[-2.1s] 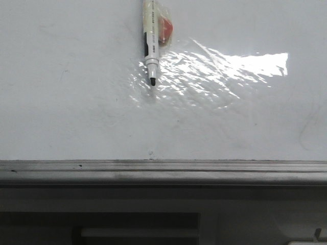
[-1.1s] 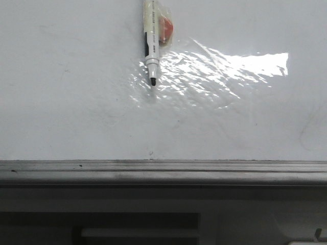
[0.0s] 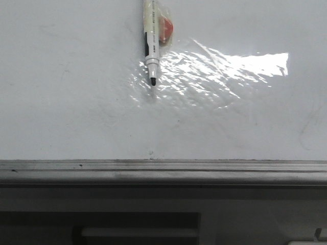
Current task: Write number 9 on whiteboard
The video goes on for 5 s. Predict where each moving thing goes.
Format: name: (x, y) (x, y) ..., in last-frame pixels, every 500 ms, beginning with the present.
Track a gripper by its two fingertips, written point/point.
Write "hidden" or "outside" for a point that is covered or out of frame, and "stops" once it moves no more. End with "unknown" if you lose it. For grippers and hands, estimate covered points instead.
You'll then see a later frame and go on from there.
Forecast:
white marker with taped red magnet: (155, 36) (155, 36) (155, 36) (143, 37) (129, 37) (119, 42) (125, 59) (132, 71) (137, 77) hidden hidden
left gripper: outside (110, 13)/(76, 36) (148, 36)/(111, 53) (127, 72)/(100, 69) (89, 109)/(75, 83) (60, 140)/(57, 96) (69, 149)/(66, 104) (54, 122)/(65, 82) (35, 92)/(60, 57) outside outside
right gripper: outside outside outside outside outside outside (91, 51)/(112, 48) (96, 53)/(116, 51) (101, 55)/(120, 54) outside outside

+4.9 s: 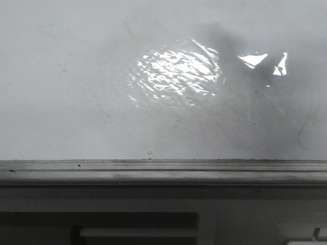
white marker with taped red magnet: hidden (268, 0) (265, 2) (263, 3) (281, 23) (311, 97) (299, 24) (266, 33) (243, 32) (225, 46) (212, 58)
left gripper: outside outside outside outside outside outside outside (115, 94)/(87, 63) (168, 117)/(137, 91) (197, 146)/(163, 122) (211, 144)/(174, 126)
right gripper: outside outside outside (248, 1)/(250, 0) outside (294, 91)/(298, 85) (283, 14)/(289, 10) (249, 23)/(259, 18) (225, 21)/(236, 16) (205, 38)/(217, 32) (183, 59)/(199, 51)

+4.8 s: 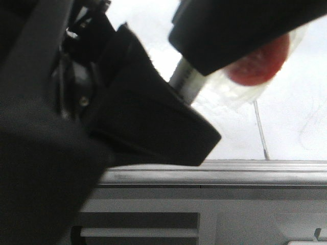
white marker with taped red magnet: (215, 59) (207, 57) (188, 68) (170, 79) (153, 47) (171, 35) (161, 28) (147, 25) (151, 31) (152, 36) (153, 38)
left gripper: (211, 148)/(174, 130) (212, 138)/(174, 120) (197, 150)/(162, 133) (183, 162)/(151, 145) (170, 89)/(151, 91) (188, 69)/(172, 74) (178, 62)/(162, 67) (164, 56)/(147, 62) (170, 50)/(142, 60) (160, 17)/(110, 38) outside
right gripper: (187, 57)/(202, 50) (178, 61)/(194, 54) outside outside outside outside outside outside outside outside outside

